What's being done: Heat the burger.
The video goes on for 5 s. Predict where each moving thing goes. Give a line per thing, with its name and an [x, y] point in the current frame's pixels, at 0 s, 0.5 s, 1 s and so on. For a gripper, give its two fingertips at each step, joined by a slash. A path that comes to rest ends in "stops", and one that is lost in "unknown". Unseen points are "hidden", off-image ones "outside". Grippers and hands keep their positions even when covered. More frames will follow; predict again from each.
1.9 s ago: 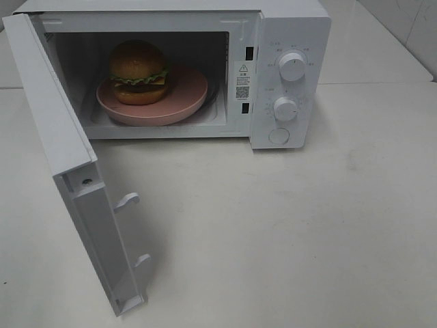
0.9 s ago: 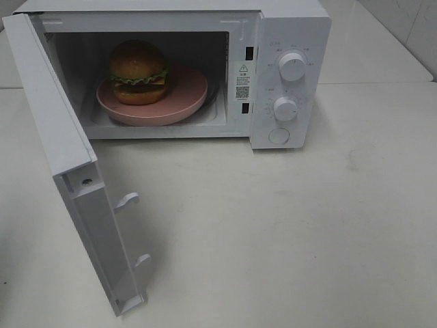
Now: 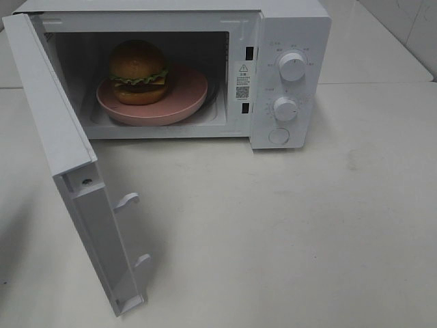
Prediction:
white microwave door: [74, 157] [74, 157] [98, 142] [128, 114] [143, 87] [142, 82] stops
left gripper: outside outside [44, 94]/[50, 98] [91, 80]/[98, 83] [138, 64]/[145, 65] [165, 55]/[171, 56] [171, 64]/[178, 66] [198, 153]/[204, 160] outside outside outside

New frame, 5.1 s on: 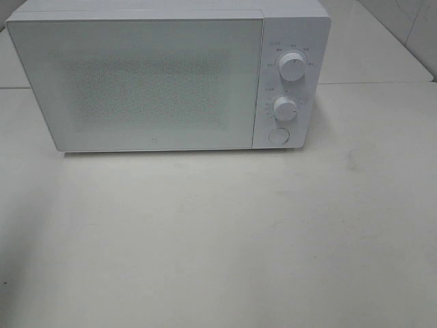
right gripper: outside outside outside outside outside outside outside outside outside [432, 56]/[435, 48] [413, 48]/[417, 39]

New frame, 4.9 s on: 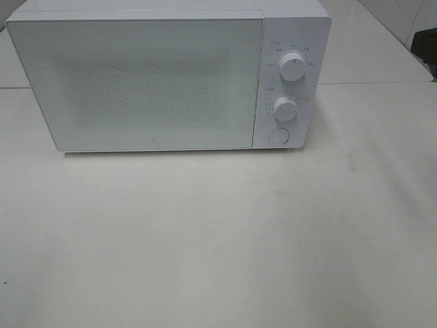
right gripper: [412, 46]/[417, 37] [414, 55]/[419, 46] [353, 77]/[396, 87] [323, 99]/[368, 105] [294, 121]/[340, 124] [284, 127]/[331, 129] [284, 115]/[327, 116] [269, 113]/[311, 113] [264, 109]/[306, 110] [259, 109]/[302, 110] [265, 108]/[300, 110]

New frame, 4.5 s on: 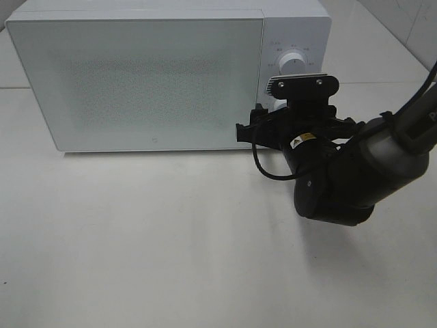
right gripper: [259, 109]/[302, 110] [265, 108]/[300, 110] [271, 108]/[299, 109] [274, 107]/[298, 109] [274, 107]/[298, 109] [275, 104]/[296, 113] [280, 100]/[292, 118] [285, 99]/[286, 120] [289, 99]/[282, 120] stops

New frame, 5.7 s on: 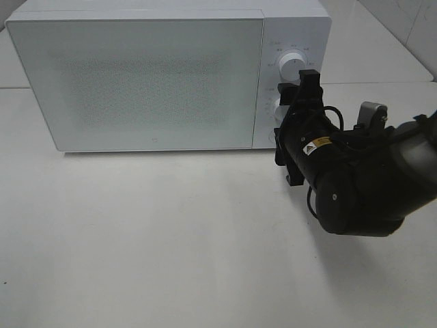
right gripper: [285, 90]/[279, 135] [269, 101]/[274, 110] [263, 102]/[271, 91] [281, 122]/[290, 111] [358, 130]/[369, 116] [410, 130]/[420, 117] outside outside outside outside outside

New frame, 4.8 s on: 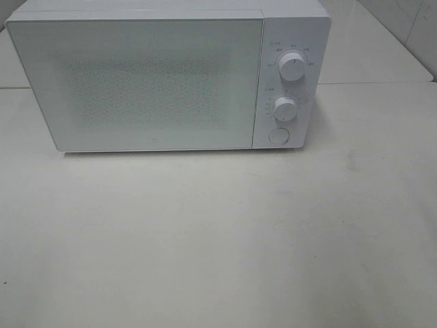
right gripper: outside outside [376, 55]/[382, 46] [350, 83]/[356, 77] [319, 115]/[325, 112] [291, 146]/[297, 145] [297, 149]/[301, 151] [303, 153]/[306, 157] [303, 154]/[304, 161] [284, 152]/[286, 158] [277, 141]/[279, 147]

